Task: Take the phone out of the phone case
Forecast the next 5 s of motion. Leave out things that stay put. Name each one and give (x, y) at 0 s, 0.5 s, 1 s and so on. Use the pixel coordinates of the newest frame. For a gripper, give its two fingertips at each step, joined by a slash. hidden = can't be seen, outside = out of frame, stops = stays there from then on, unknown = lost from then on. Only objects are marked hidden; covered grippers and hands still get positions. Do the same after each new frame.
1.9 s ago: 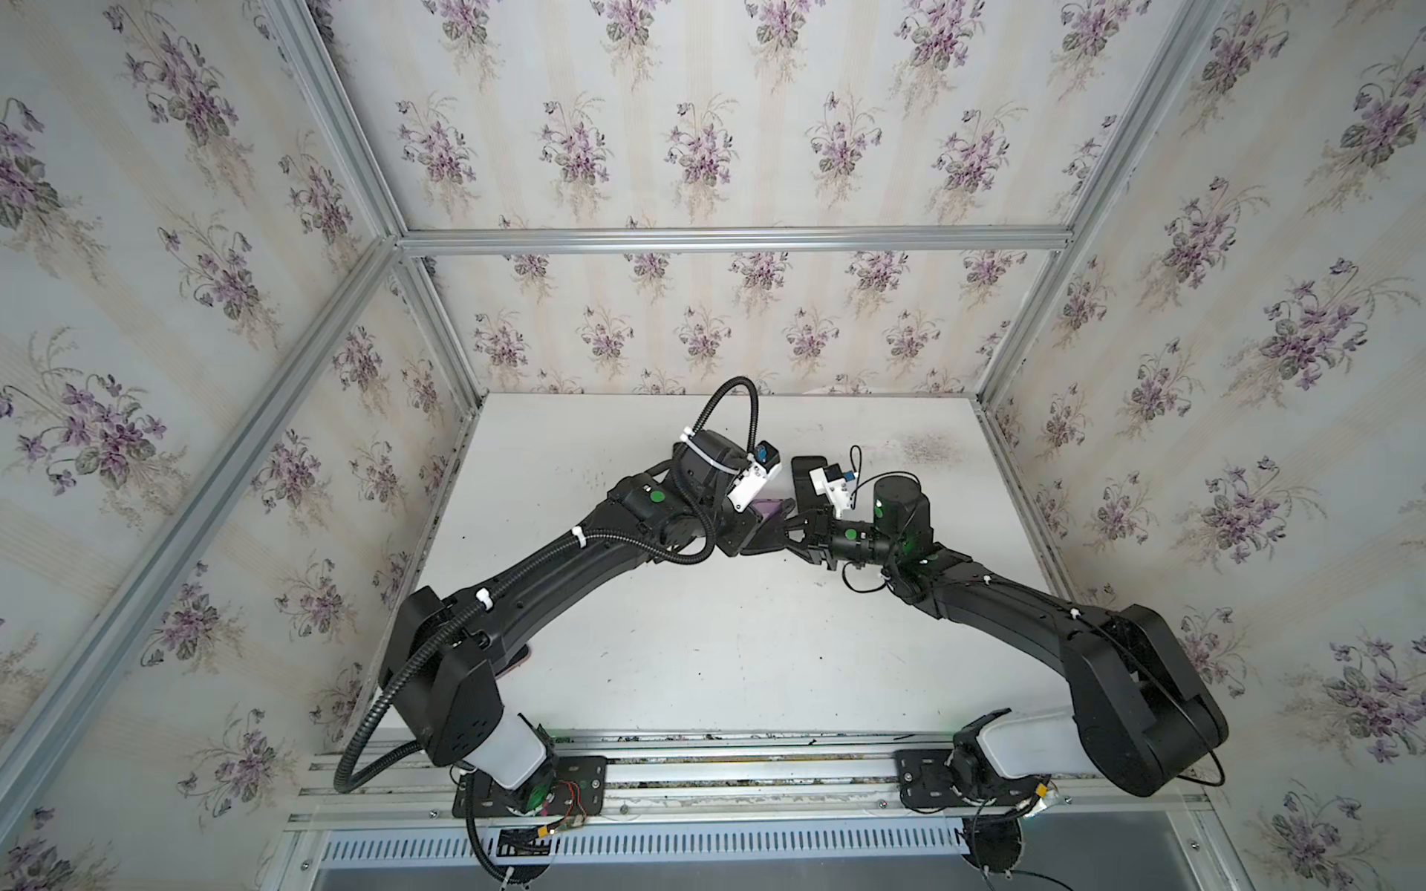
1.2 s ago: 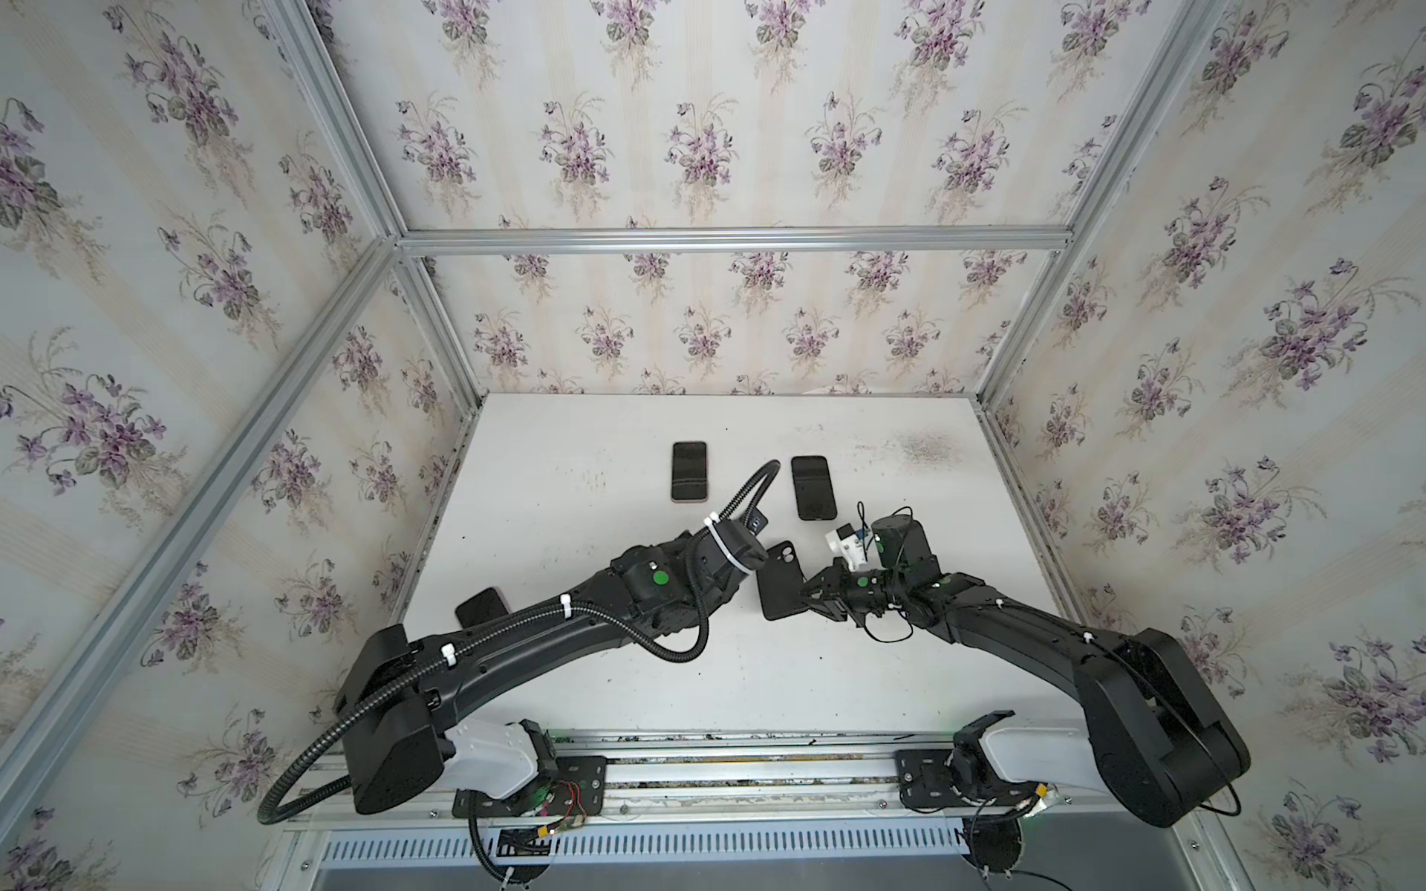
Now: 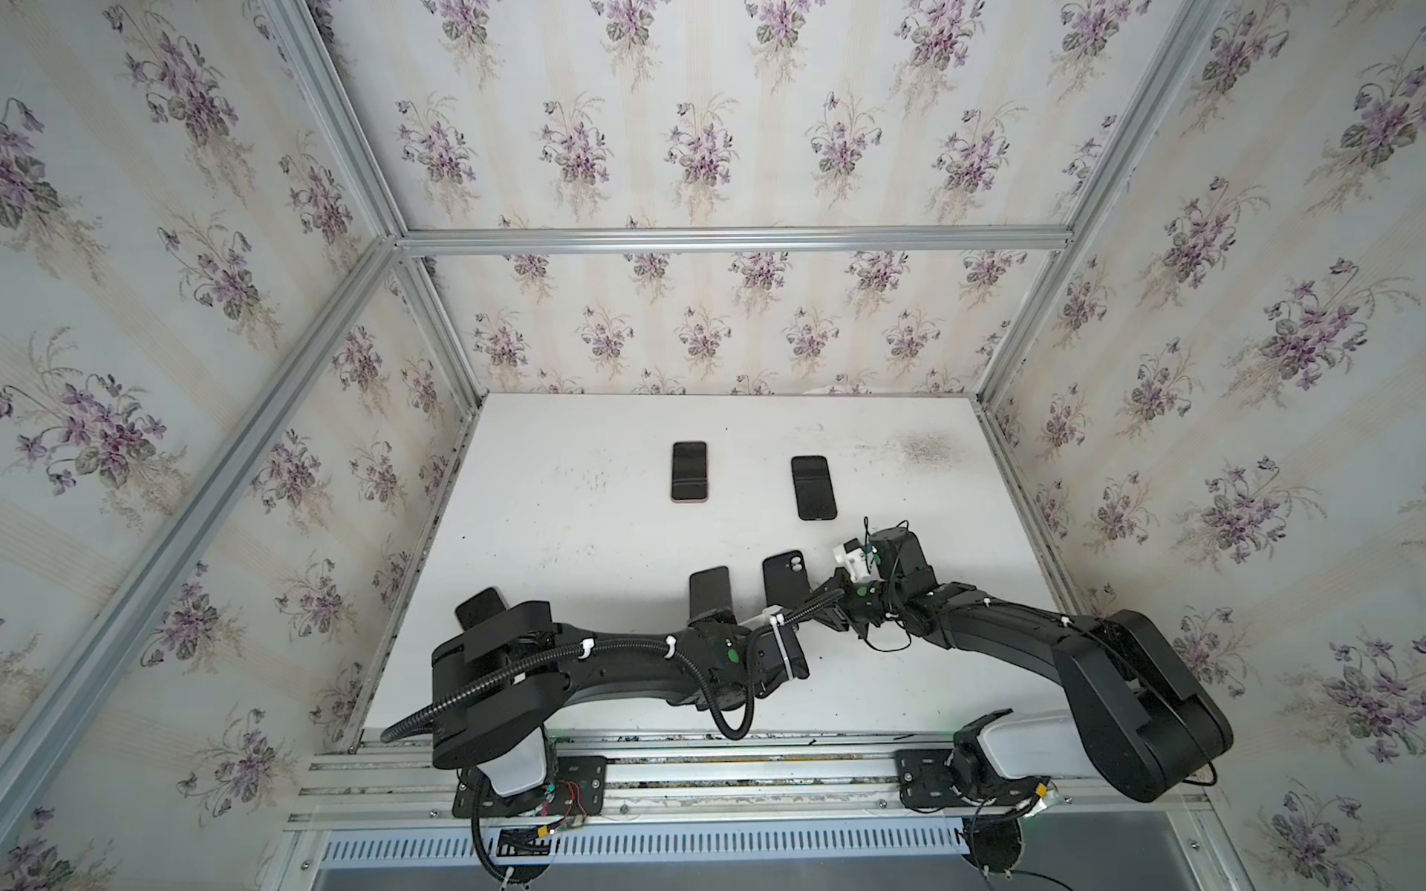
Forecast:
black phone: (711, 601) (706, 599) (706, 599) (692, 599) (670, 599) stops
black phone case: (787, 586) (784, 588) (766, 593) (736, 593) (712, 595) stops
robot's left gripper: (710, 615)/(715, 630) (700, 606)/(718, 648) (641, 558)/(703, 579) (604, 542)/(669, 540) (574, 556)/(638, 543) (558, 566)/(621, 544) (511, 599)/(567, 555) (457, 627)/(510, 579) (456, 640)/(508, 598) (459, 650)/(511, 613) (471, 645)/(511, 615)
robot's right gripper: (797, 606)/(799, 609) (796, 608)/(798, 611) (776, 613)/(779, 615) (741, 614)/(744, 616) (716, 614)/(721, 618) (707, 606)/(738, 621) (724, 590)/(768, 594) (759, 561)/(802, 565) (742, 539)/(784, 546) (735, 533)/(775, 542) (730, 526)/(769, 536)

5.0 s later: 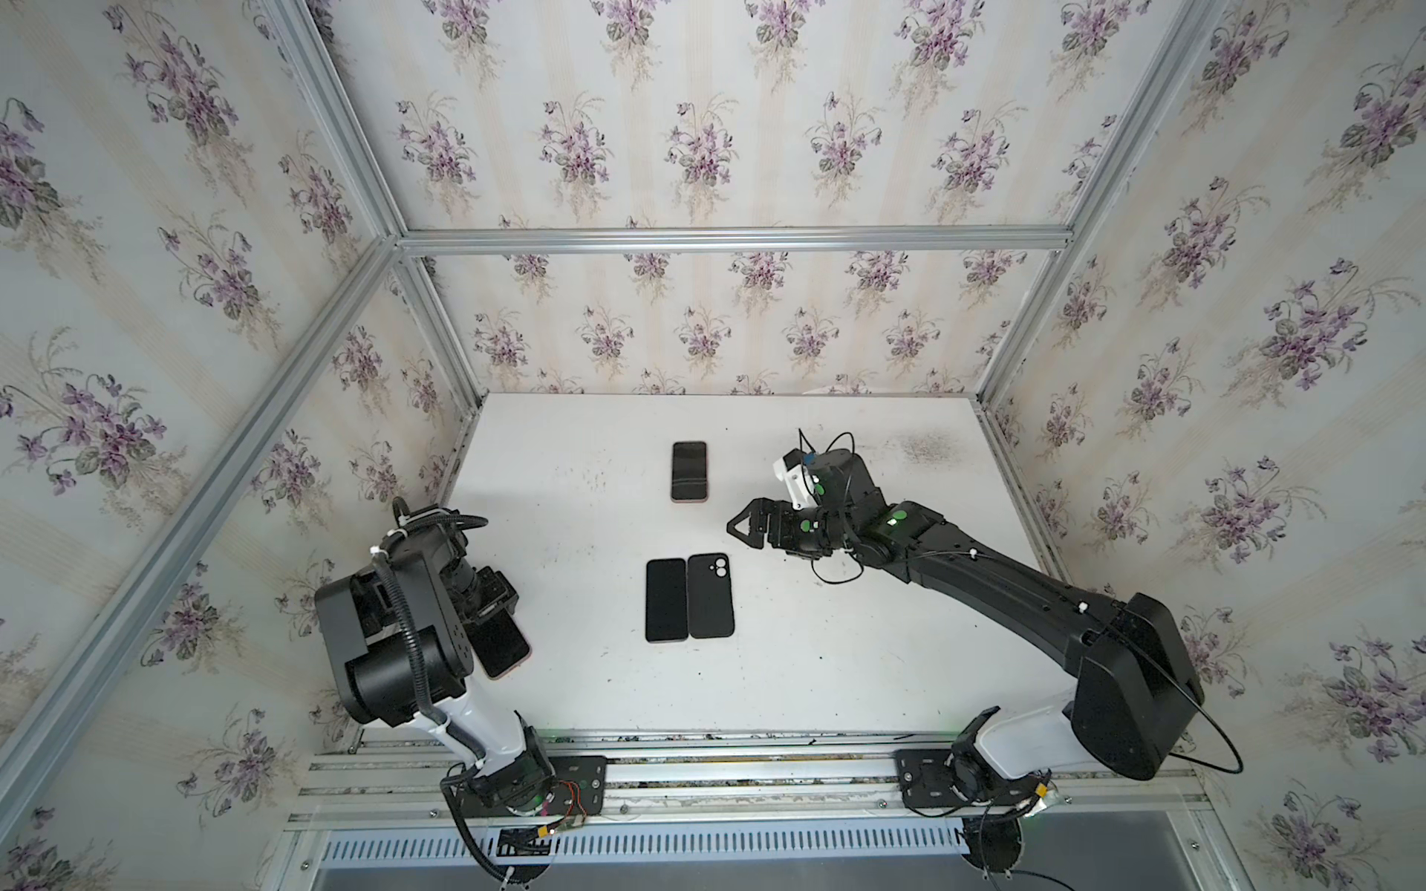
phone in pink case: (492, 633) (492, 633) (501, 630) (511, 619) (554, 581) (609, 546) (641, 536) (654, 530) (672, 521) (784, 476) (807, 469)
robot's left gripper: (471, 645)/(511, 615) (470, 646)/(510, 616) (481, 638)/(519, 607) (492, 628)/(527, 596) (525, 586)/(560, 559) (590, 540)/(627, 518) (621, 531)/(660, 511) (630, 524)/(668, 504) (627, 500)/(675, 476) (633, 418)/(686, 418) (675, 410)/(717, 445)
robot's right gripper: (730, 526)/(769, 536) (727, 530)/(765, 540) (733, 543)/(771, 554) (731, 551)/(768, 562) (709, 553)/(741, 561) (673, 552)/(695, 552) (661, 547)/(677, 545) (662, 549)/(669, 548) (674, 545)/(677, 545) (802, 501)/(805, 500) (829, 499)/(831, 494)

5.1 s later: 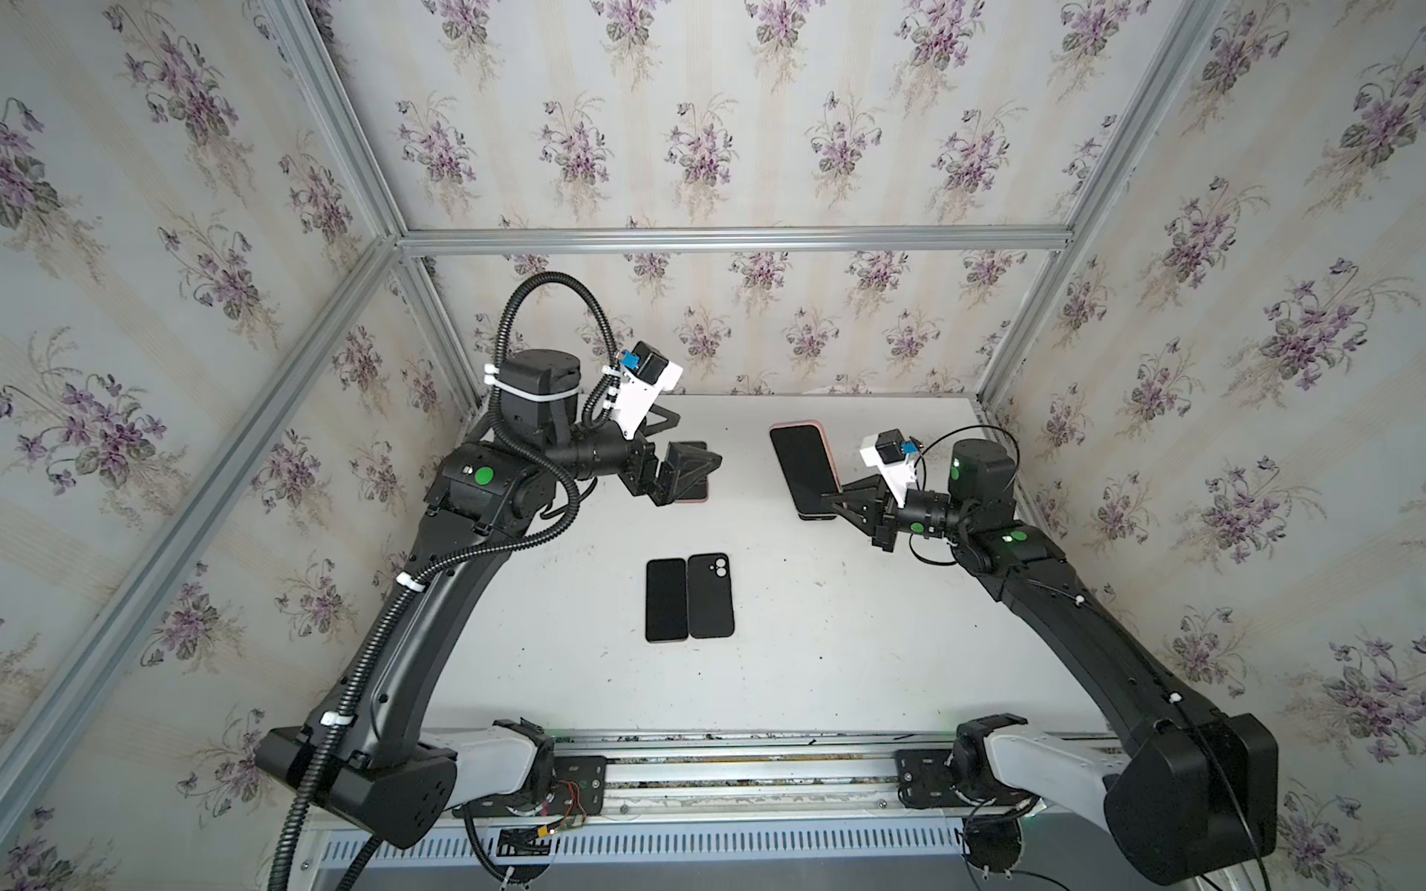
phone in pink case: (807, 470) (784, 497) (761, 524) (760, 532) (760, 532) (761, 513) (762, 437) (751, 406) (742, 381) stops
robot's left gripper: (679, 419)/(718, 459) (692, 457)/(717, 512) (718, 465)/(735, 523) (729, 487)/(737, 518) (735, 505)/(737, 516) (737, 502)/(738, 508) (728, 393)/(732, 396) (704, 365)/(707, 360) stops
robot's right gripper: (824, 499)/(826, 494) (808, 516)/(809, 509) (784, 547)/(784, 540) (783, 554)/(782, 548) (783, 554)/(782, 547) (783, 561)/(781, 533) (810, 482)/(833, 461) (823, 429)/(837, 438) (795, 420)/(799, 431) (790, 406)/(790, 412) (788, 405)/(788, 408)

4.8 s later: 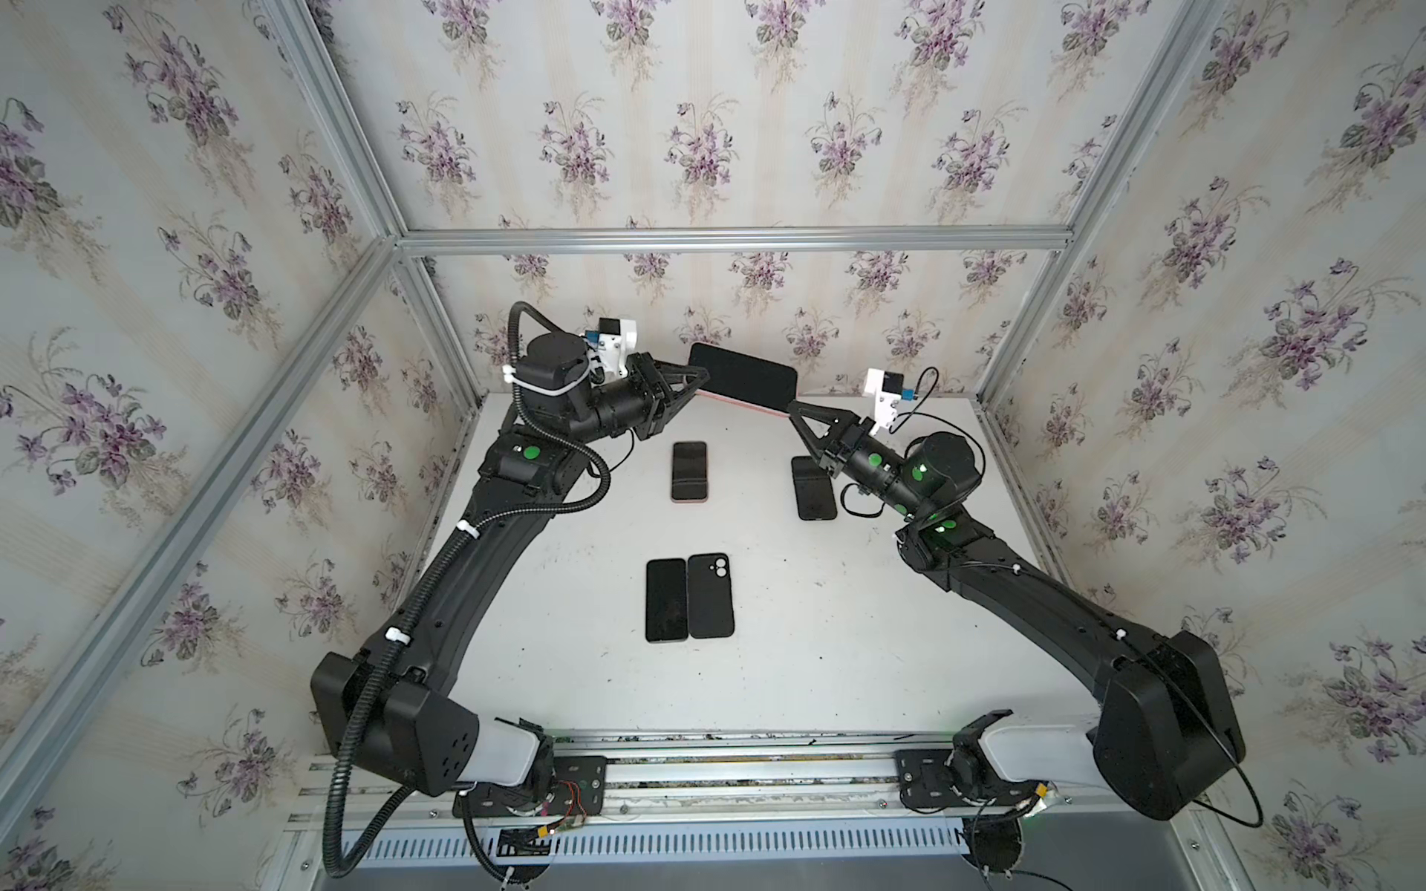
robot's left gripper: (706, 378)/(707, 373) (703, 373)/(705, 368) (705, 361)/(706, 356) (697, 351)/(698, 345) (714, 356)/(714, 350) stops
robot's right gripper: (789, 407)/(789, 410) (784, 402)/(783, 404) (779, 408)/(778, 408) (771, 403)/(769, 400) (767, 421)/(767, 417) (799, 435)/(802, 413) (794, 423)/(798, 409) stops

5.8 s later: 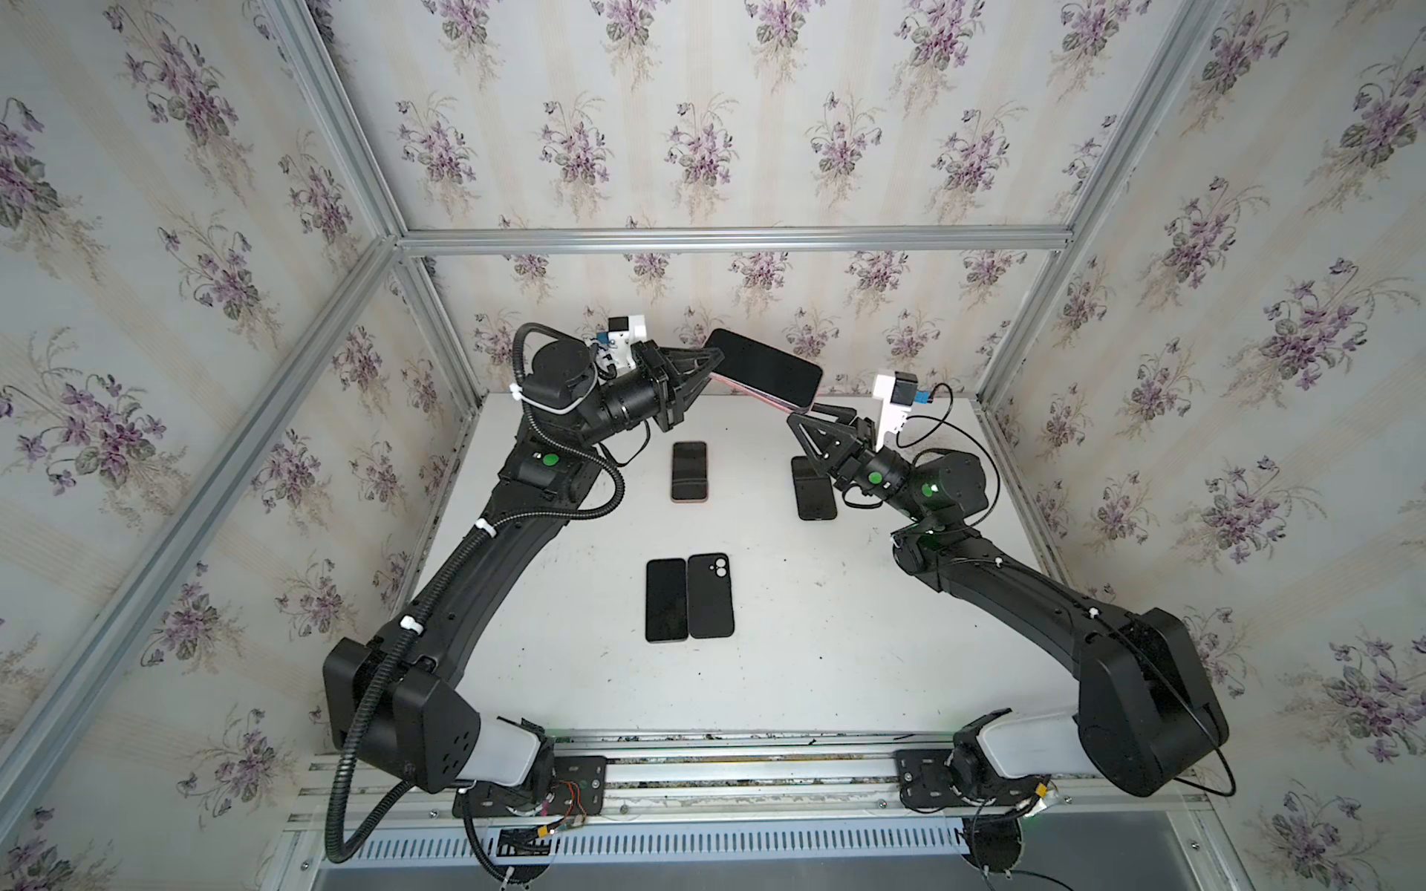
phone in pink case: (762, 370) (761, 380) (741, 448) (729, 507) (732, 518) (735, 521) (736, 521) (739, 521) (749, 519) (760, 520) (768, 527)
robot's left gripper: (722, 359)/(722, 354) (719, 348)/(719, 343) (720, 425)/(723, 426) (714, 480)/(717, 485) (722, 488)/(724, 493) (724, 490)/(727, 495) (727, 491)/(729, 497) (730, 490)/(732, 496) (748, 483)/(750, 488) (775, 472)/(776, 476) (789, 477)/(790, 480)
robot's right gripper: (791, 417)/(795, 404) (812, 439)/(824, 427) (811, 512)/(824, 484) (781, 562)/(781, 527) (773, 566)/(769, 541) (770, 569)/(766, 547) (768, 566)/(765, 551) (768, 566)/(766, 559) (768, 572)/(766, 565) (767, 570)/(766, 563) (772, 559)/(772, 556)

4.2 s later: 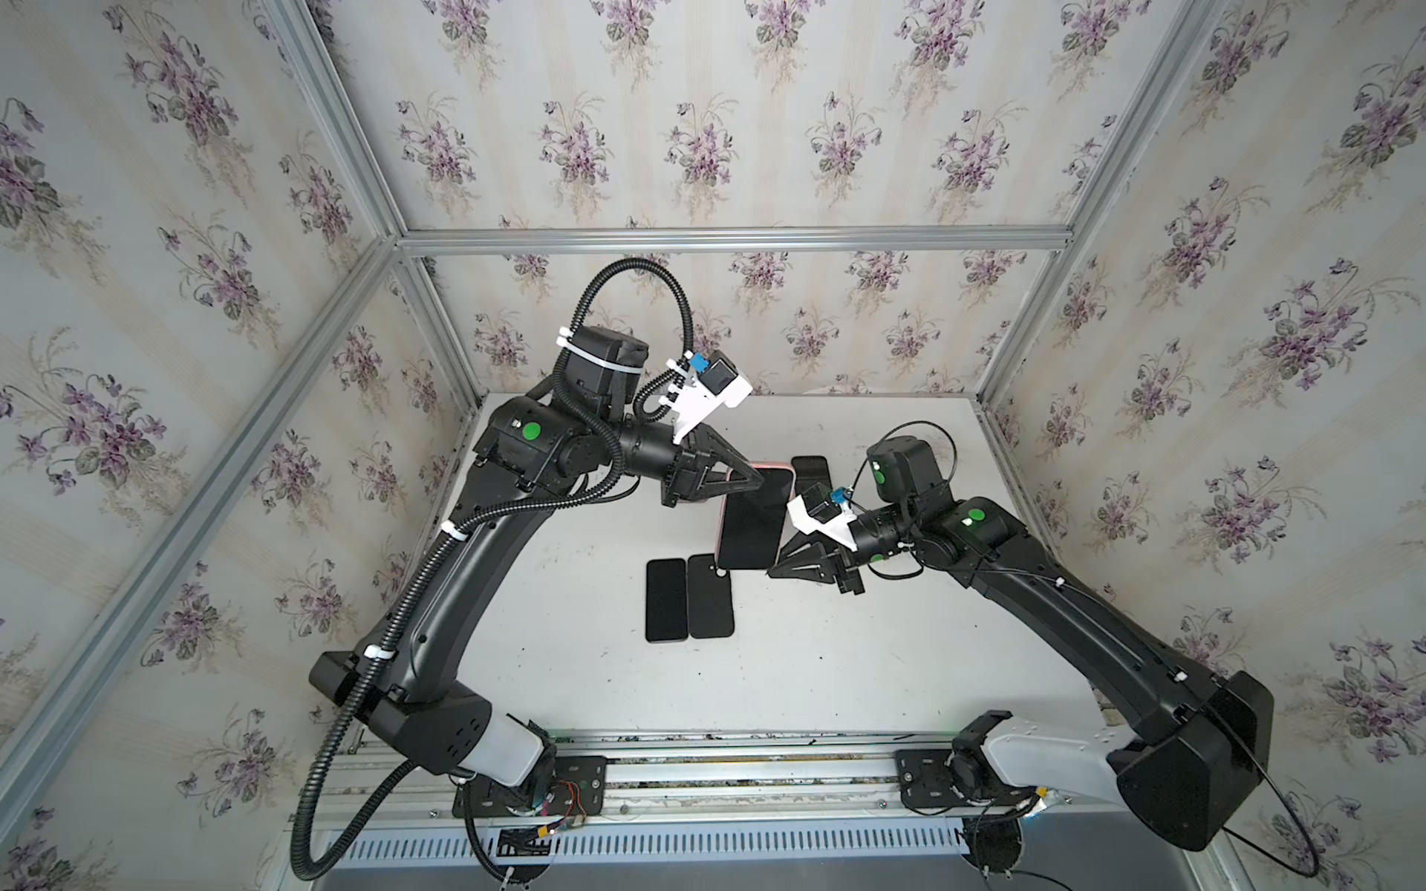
phone in pink case: (755, 517) (763, 523) (772, 529) (771, 528) (768, 525) (765, 523) (764, 523) (766, 523) (771, 521) (776, 519) (785, 521)
robot's left gripper: (761, 477)/(763, 481) (784, 469)/(785, 473) (790, 479)/(790, 482) (785, 471)/(785, 474) (783, 473)/(784, 476) (782, 471)/(783, 474) (782, 470)/(783, 473) (785, 472)/(786, 475) (795, 472)/(796, 474) (802, 469)/(803, 469) (806, 464)/(808, 464)
robot's right gripper: (769, 572)/(767, 564) (769, 568)/(768, 563) (777, 559)/(777, 556) (784, 601)/(782, 569) (774, 595)/(771, 565) (773, 596)/(770, 567) (770, 585)/(769, 577) (769, 587)/(768, 580) (767, 580)/(766, 573) (774, 570)/(774, 563) (783, 562)/(789, 544)

